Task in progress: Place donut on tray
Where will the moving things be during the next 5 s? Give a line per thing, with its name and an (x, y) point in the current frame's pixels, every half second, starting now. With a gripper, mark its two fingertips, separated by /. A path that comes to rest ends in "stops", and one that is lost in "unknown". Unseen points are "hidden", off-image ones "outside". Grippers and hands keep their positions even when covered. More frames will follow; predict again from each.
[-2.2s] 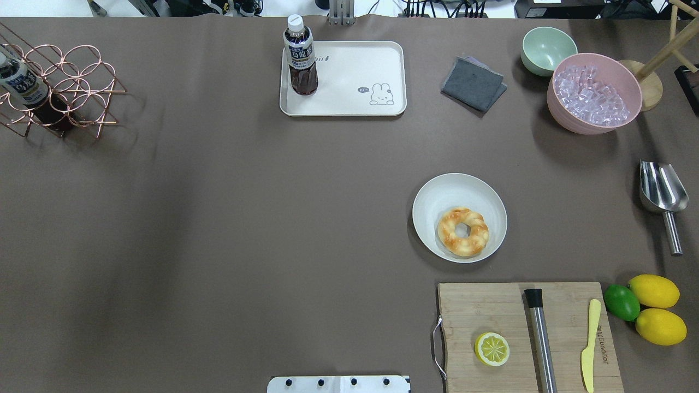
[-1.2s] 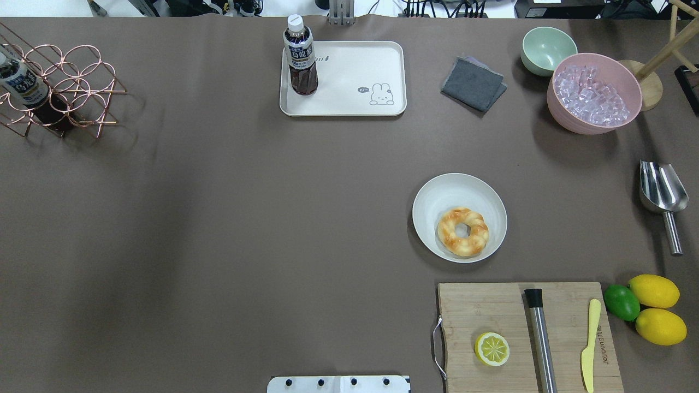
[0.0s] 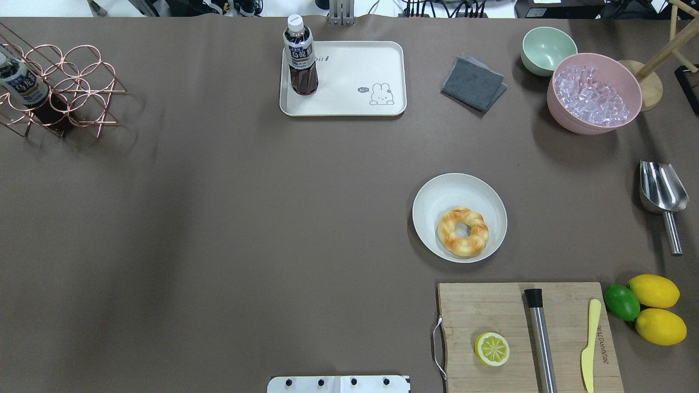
robot gripper: outside outside outside outside outside (602, 171)/(610, 170) (540, 194)/(550, 189) (510, 207)/(521, 200) (489, 217)/(499, 208) stops

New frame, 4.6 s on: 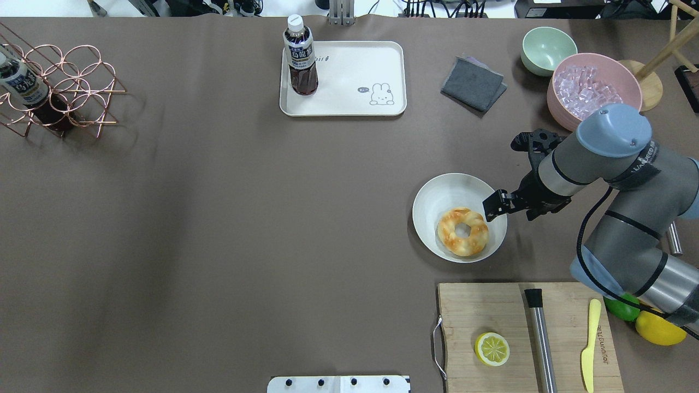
white round plate: (460, 217) (460, 217) (460, 217) (457, 218) (448, 218) (436, 195) (423, 161) (411, 128) (390, 94) (381, 82) (374, 78)
golden donut: (463, 233) (463, 233) (463, 233) (461, 233) (451, 233) (439, 210) (425, 176) (412, 142) (391, 108) (381, 95) (375, 92)
robot gripper: (487, 217)/(497, 209) (487, 218)/(497, 209) (491, 213)/(497, 209) (492, 211)/(495, 211) (486, 211)/(489, 212) (476, 187)/(478, 189) (464, 153)/(466, 156) (452, 119)/(453, 122) (428, 83)/(430, 87) (417, 69)/(419, 73) (408, 66)/(410, 70)

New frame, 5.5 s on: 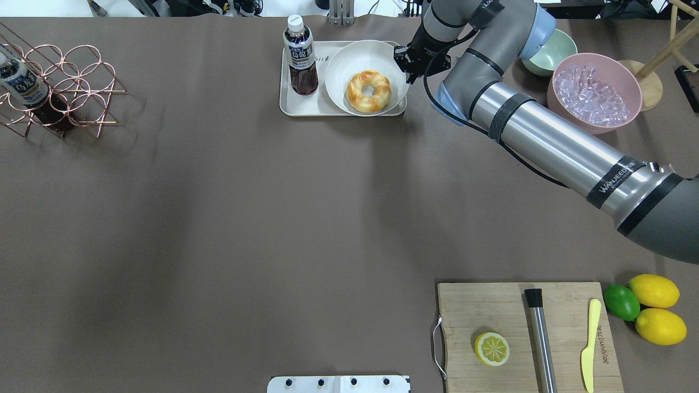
robot gripper: (400, 66)/(402, 70) (397, 59)/(399, 64) (394, 56)/(397, 60) (391, 58)/(397, 61) (388, 60)/(398, 62) (392, 60)/(404, 61) (413, 61)/(424, 61) (479, 71)/(488, 69) (528, 76)/(535, 74) outside outside

